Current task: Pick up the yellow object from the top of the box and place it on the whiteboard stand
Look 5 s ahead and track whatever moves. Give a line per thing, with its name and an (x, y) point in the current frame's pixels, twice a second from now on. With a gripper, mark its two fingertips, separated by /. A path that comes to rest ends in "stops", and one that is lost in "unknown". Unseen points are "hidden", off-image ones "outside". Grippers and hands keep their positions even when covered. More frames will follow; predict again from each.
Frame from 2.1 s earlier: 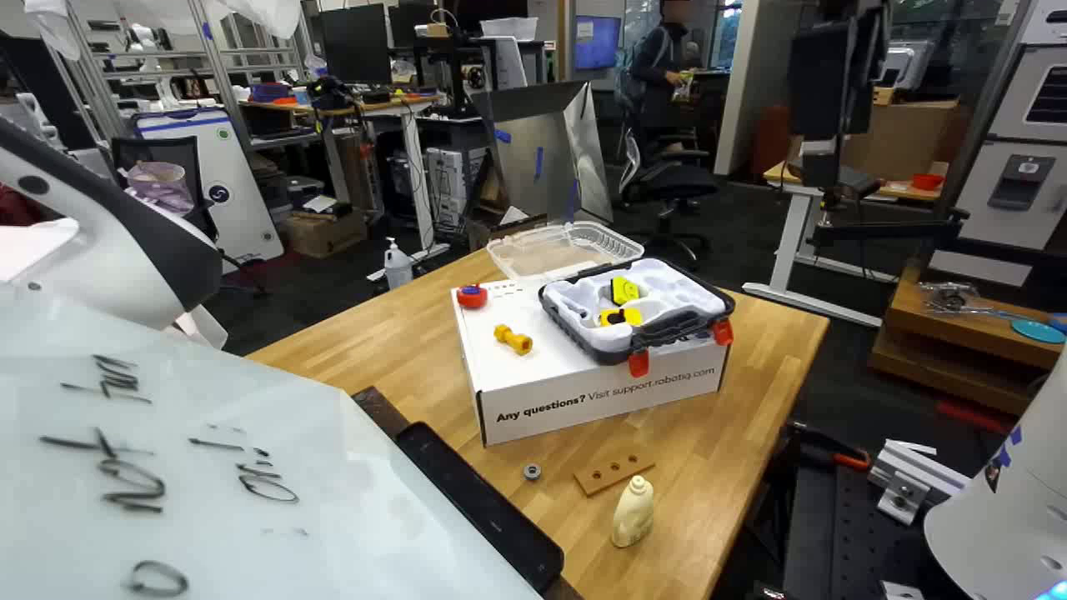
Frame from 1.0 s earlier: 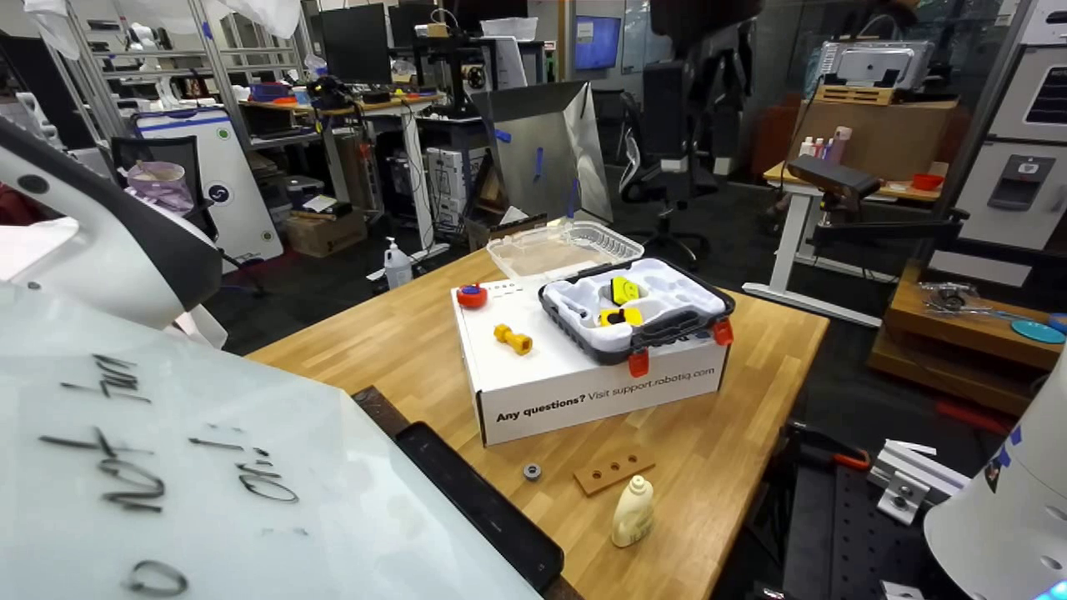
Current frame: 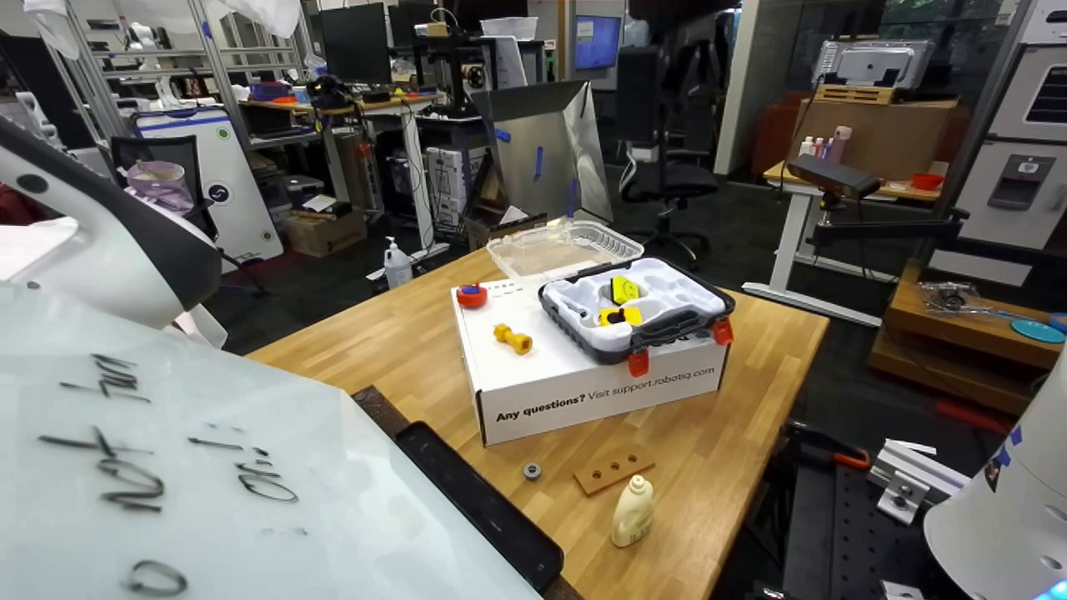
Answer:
gripper: (688, 148)/(648, 184) (595, 167)/(547, 197) (576, 178)/(527, 208) (565, 189)/(514, 217) (537, 242)/(488, 269) (533, 250)/(485, 279) (535, 261)/(488, 290) (533, 308)/(487, 332) stops

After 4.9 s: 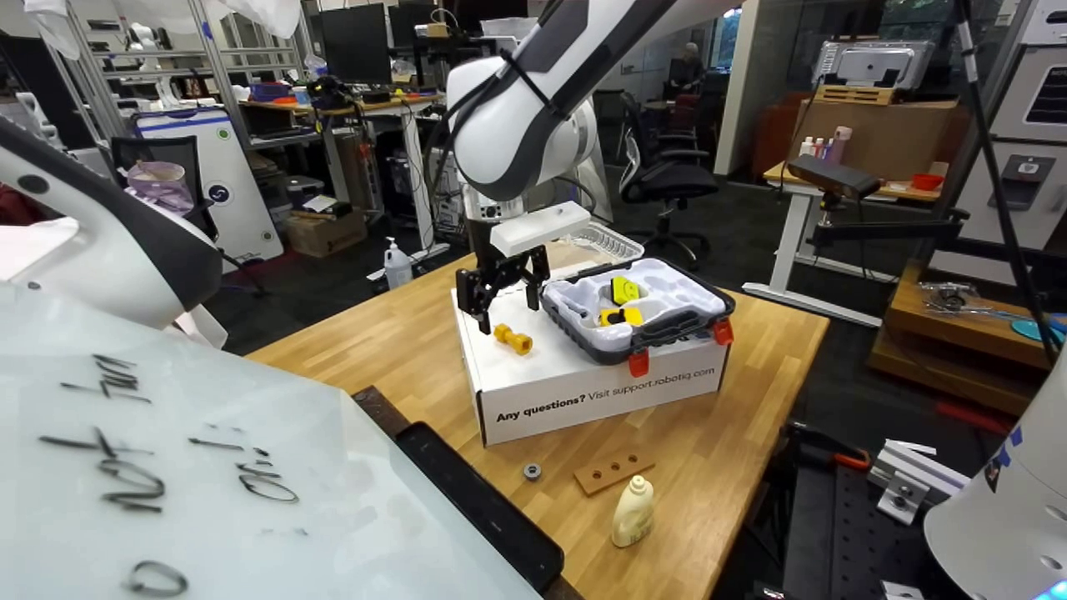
yellow toy bolt: (514, 340) (514, 340) (514, 340) (514, 340) (507, 343) (501, 335) (498, 319) (495, 331) (494, 353) (491, 375) (485, 396)
gripper: (531, 308)/(488, 330) (527, 313)/(493, 339) (526, 322)/(494, 349) (520, 332)/(490, 356) (509, 342)/(496, 353) (505, 341)/(498, 346) (500, 318)/(494, 324) (497, 319)/(489, 326) (493, 345)/(484, 353) (492, 374)/(482, 383) (483, 400)/(472, 411)

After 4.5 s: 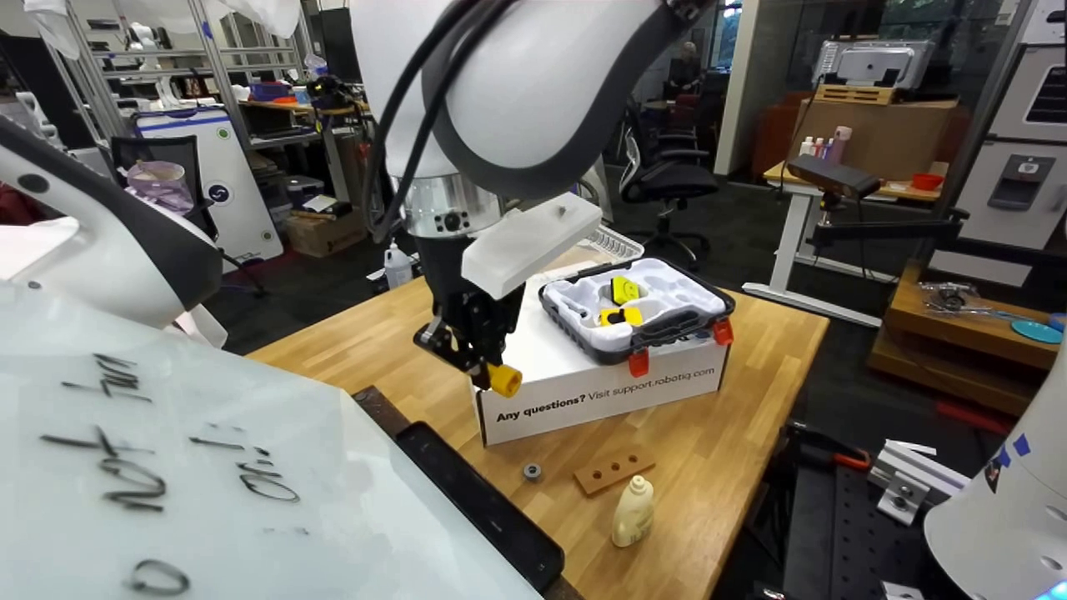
yellow toy bolt: (492, 373) (486, 394) (479, 415) (473, 436) (461, 451) (449, 459) (444, 460) stops
gripper: (491, 372)/(481, 381) (484, 399)/(473, 410) (473, 422)/(460, 432) (474, 439)/(462, 449) (469, 457)/(456, 467) (448, 463)/(435, 473) (451, 455)/(420, 477) (451, 454)/(413, 479) (450, 453)/(413, 478) (441, 394)/(407, 417) (461, 351)/(429, 371)

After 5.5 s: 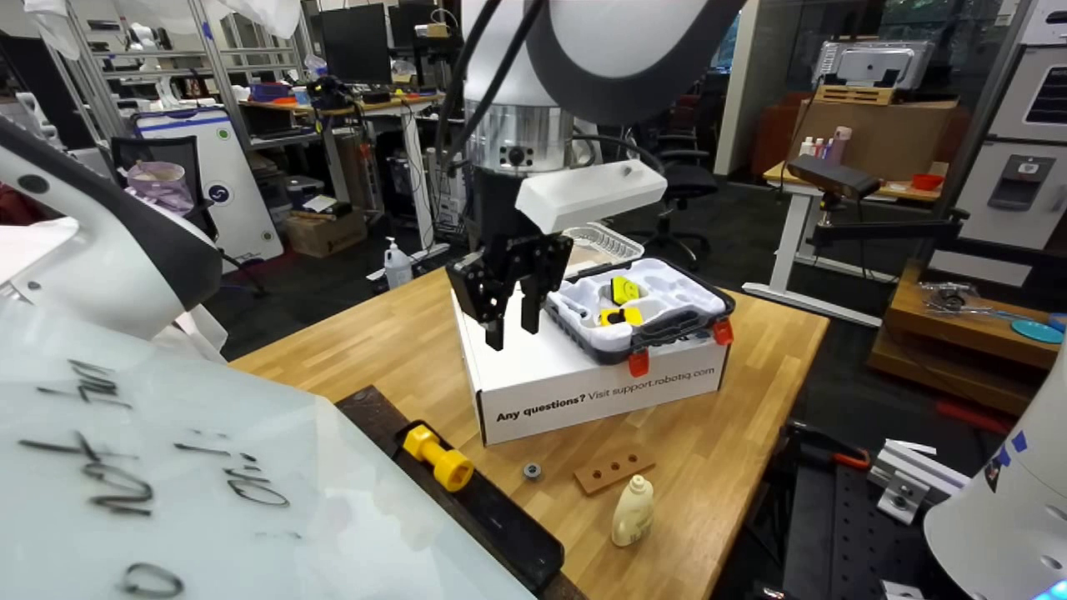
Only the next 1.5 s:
gripper: (526, 327)/(495, 343) (592, 326)/(559, 340) (680, 324)/(651, 337) (676, 327)/(647, 340)

